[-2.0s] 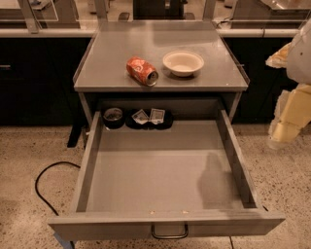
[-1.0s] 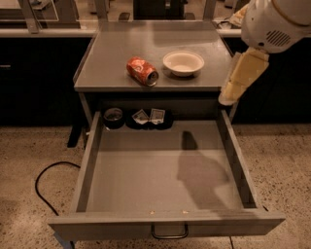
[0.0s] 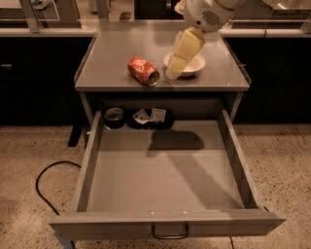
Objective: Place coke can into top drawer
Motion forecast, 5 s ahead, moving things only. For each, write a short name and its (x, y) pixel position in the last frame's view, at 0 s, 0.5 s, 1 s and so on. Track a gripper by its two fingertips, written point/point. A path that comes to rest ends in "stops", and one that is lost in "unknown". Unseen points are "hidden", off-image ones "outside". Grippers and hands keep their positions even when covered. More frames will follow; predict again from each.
robot gripper with yellow fingers: (171, 76)/(170, 66) (149, 68)/(150, 58) (131, 65)/(133, 57) (129, 64)/(132, 57) (129, 65)/(132, 58) (128, 67)/(131, 60) (120, 68)/(123, 61) (112, 70)/(116, 63) (109, 77)/(114, 69) (110, 80)/(115, 71) (112, 81)/(117, 71)

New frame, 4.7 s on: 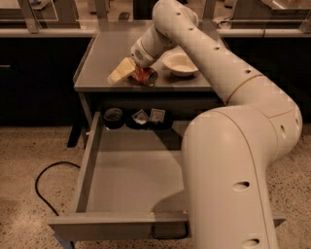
red coke can: (141, 72) (140, 73) (138, 74) (137, 75) (138, 81) (140, 88) (137, 88) (133, 90) (140, 106) (153, 129) (165, 152)
robot gripper with yellow fingers: (110, 81)/(116, 71) (112, 80)/(117, 70) (114, 79)/(119, 69) (114, 79)/(119, 67) (115, 86)/(120, 73) (116, 94)/(121, 80) (114, 94)/(119, 79) (109, 98)/(113, 83) (116, 114)/(120, 99) (128, 135)/(134, 120) (141, 156)/(147, 142)

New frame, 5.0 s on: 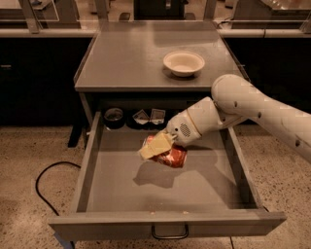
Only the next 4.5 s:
red coke can: (165, 152) (165, 158) (165, 163) (163, 166) (162, 169) (159, 172) (153, 173) stops
robot gripper with yellow fingers: (141, 156)/(147, 142) (141, 162)/(147, 148) (140, 168)/(147, 154) (140, 170)/(146, 157) (140, 172)/(146, 159) (138, 173)/(144, 161) (132, 175)/(138, 162) stops

